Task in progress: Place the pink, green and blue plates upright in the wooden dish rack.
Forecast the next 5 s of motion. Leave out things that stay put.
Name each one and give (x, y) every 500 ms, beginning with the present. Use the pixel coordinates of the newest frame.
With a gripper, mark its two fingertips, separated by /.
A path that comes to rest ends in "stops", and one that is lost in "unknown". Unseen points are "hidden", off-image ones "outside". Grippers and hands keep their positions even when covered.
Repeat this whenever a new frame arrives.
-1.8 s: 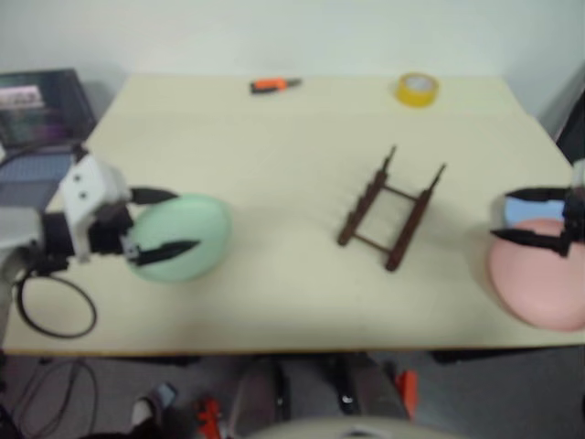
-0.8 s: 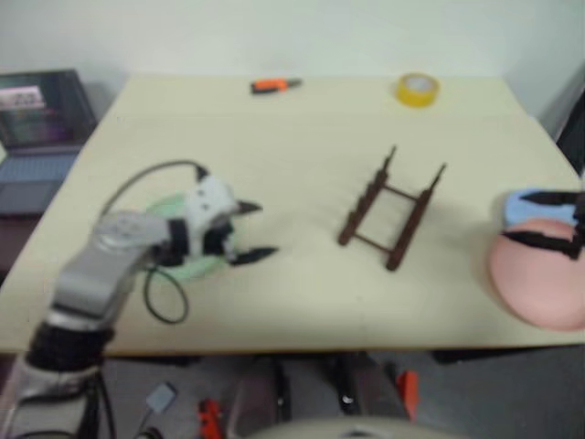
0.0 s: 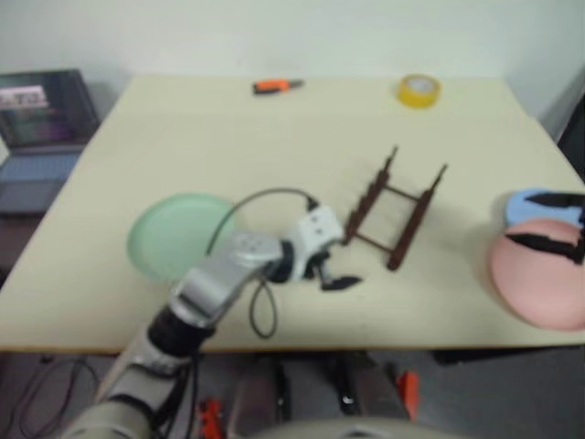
dark wooden dish rack: (389, 214) (389, 214) (389, 214) (389, 214) (411, 212) (401, 221) (407, 223) (416, 217) (413, 214) stops
left gripper: (346, 241)/(363, 280) (376, 242)/(393, 276) (398, 243)/(412, 277) (399, 256)/(407, 266) (380, 245)/(384, 252) (362, 249)/(364, 255) (366, 249)/(367, 255) (375, 244)/(377, 250) (370, 240)/(372, 247) (359, 238)/(361, 247) (334, 232)/(337, 252)
right gripper: (524, 198)/(505, 235) (525, 200)/(505, 237) (534, 202)/(513, 241) (533, 201)/(511, 240) (526, 192)/(504, 230) (525, 188)/(502, 227) (527, 190)/(504, 228) (529, 192)/(506, 229) (528, 192)/(504, 230) (520, 199)/(499, 236) (494, 235)/(482, 261)

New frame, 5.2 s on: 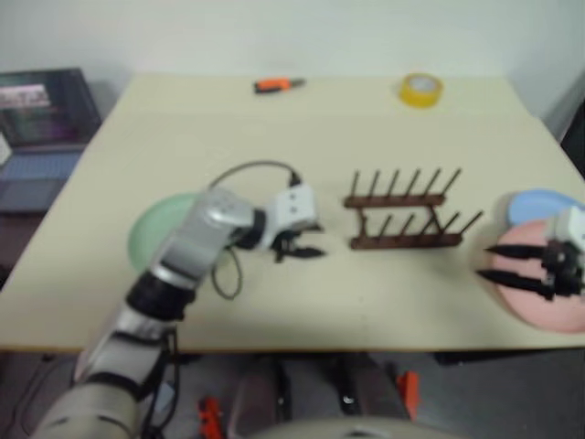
dark wooden dish rack: (409, 213) (409, 213) (407, 211) (401, 202) (394, 193) (392, 187) stops
left gripper: (324, 230)/(327, 253) (357, 264)/(360, 270) (362, 258)/(365, 262) (365, 242)/(367, 247) (355, 228)/(358, 233) (346, 218)/(350, 225) (335, 208)/(343, 228) (324, 198)/(337, 231) (326, 197)/(341, 238) (350, 208)/(364, 249) (365, 214)/(379, 254)
right gripper: (484, 250)/(475, 272) (445, 271)/(443, 275) (437, 253)/(434, 256) (427, 232)/(424, 235) (417, 221)/(414, 224) (415, 217)/(411, 223) (430, 216)/(419, 233) (445, 215)/(427, 244) (475, 221)/(449, 254) (504, 255)/(470, 281) (516, 284)/(485, 297)

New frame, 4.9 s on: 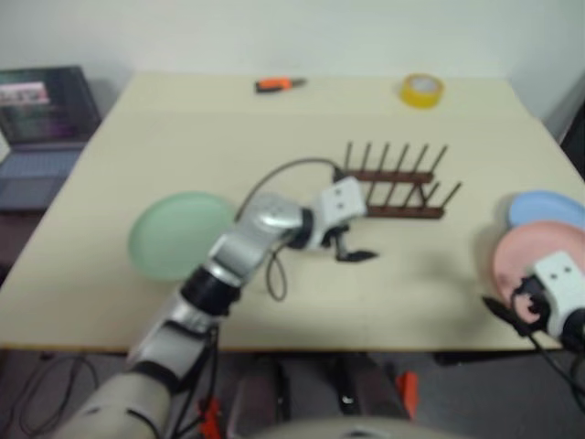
pink plate: (551, 273) (550, 270) (535, 256) (542, 200) (539, 64) (503, 72) (485, 86) (476, 101) (472, 117) (466, 128) (463, 135)
left gripper: (366, 214)/(379, 255) (363, 213)/(376, 251) (363, 213)/(375, 251) (362, 207)/(377, 245) (359, 194)/(375, 233) (350, 192)/(366, 231) (349, 192)/(365, 231) (348, 193)/(364, 232) stops
right gripper: (517, 284)/(482, 298) (509, 284)/(496, 292) (502, 283)/(497, 287) (516, 228)/(511, 231) (532, 79)/(528, 83) (533, 63)/(526, 67) (513, 77)/(507, 80) (502, 92)/(496, 95) (495, 108)/(489, 111) (488, 120)/(482, 122) (484, 128)/(478, 129)

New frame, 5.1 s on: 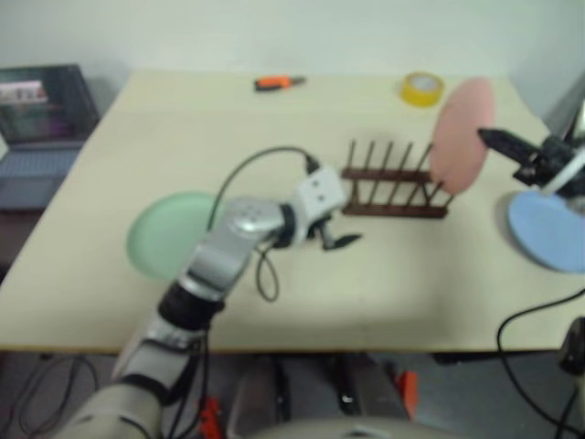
pink plate: (463, 136) (458, 152) stops
blue plate: (557, 230) (557, 230) (557, 230) (557, 230) (557, 230) (554, 228) (551, 227) (573, 189) (570, 90) (525, 30) (461, 52)
left gripper: (347, 197)/(363, 236) (347, 197)/(363, 236) (351, 199)/(367, 239) (358, 204)/(373, 243) (362, 208)/(378, 248) (360, 210)/(376, 250) (359, 209)/(375, 249) (363, 200)/(379, 240) (364, 189)/(381, 230) (354, 184)/(373, 225) (335, 181)/(355, 223)
right gripper: (484, 129)/(477, 131) (495, 127)/(482, 131) (515, 157)/(500, 168) (531, 213)/(514, 231) (542, 241)/(526, 261) (535, 252)/(527, 259) (535, 250)/(530, 254) (550, 241)/(546, 244) outside (540, 25)/(534, 28) (474, 53)/(468, 56)

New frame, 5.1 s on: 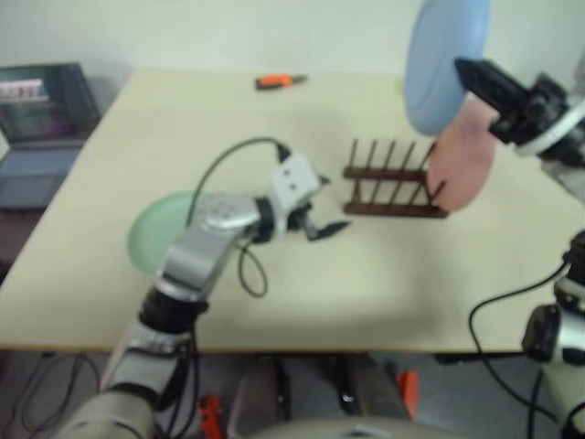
blue plate: (448, 56) (430, 84) (427, 94) (518, 112) (541, 184) (532, 215) (530, 218) stops
green plate: (182, 236) (182, 236) (182, 236) (182, 236) (182, 236) (182, 236) (182, 236) (182, 236) (182, 236) (211, 216) (235, 151)
left gripper: (331, 180)/(351, 222) (325, 171)/(346, 212) (326, 173)/(347, 214) (320, 172)/(341, 213) (301, 166)/(323, 207) (280, 163)/(305, 201) (184, 176)/(218, 203) (98, 202)/(137, 212) (138, 239)/(165, 229) (166, 204)/(171, 199) (182, 129)/(188, 124)
right gripper: (461, 59)/(454, 61) (441, 93)/(435, 96) (439, 102)/(432, 105) (518, 126)/(513, 129) (528, 203)/(523, 207) (521, 229)/(508, 243) (540, 189)/(518, 211) (532, 147)/(510, 178) (448, 149)/(437, 206) (394, 157)/(385, 215) (310, 158)/(304, 212)

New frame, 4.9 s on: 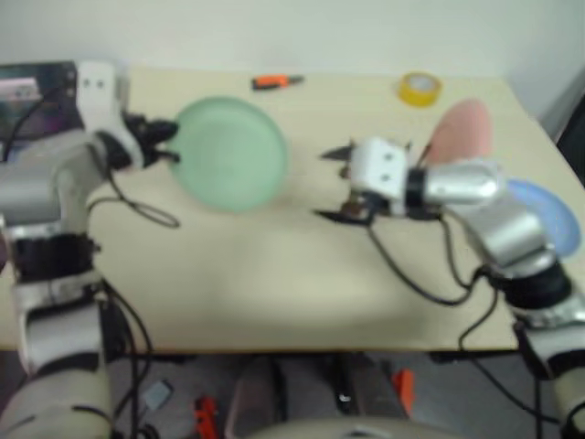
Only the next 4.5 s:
green plate: (228, 154) (264, 143) (268, 140) (267, 135) (290, 102) (381, 42) (409, 84) (412, 113) (419, 123) (417, 145)
left gripper: (175, 132)/(180, 126) (212, 120)/(218, 113) (215, 118)/(221, 111) (202, 99)/(215, 98) (173, 48)/(206, 68) (242, 152)/(264, 183) (266, 174)/(285, 208) (269, 177)/(287, 210) stops
right gripper: (319, 156)/(312, 211) (275, 164)/(271, 215) (268, 186)/(267, 197) (267, 181)/(266, 186) (287, 139)/(283, 144) (381, 42)/(374, 45) (417, 78)/(409, 80) (420, 99)/(412, 102) (429, 107)/(421, 109) (436, 109)/(423, 111)

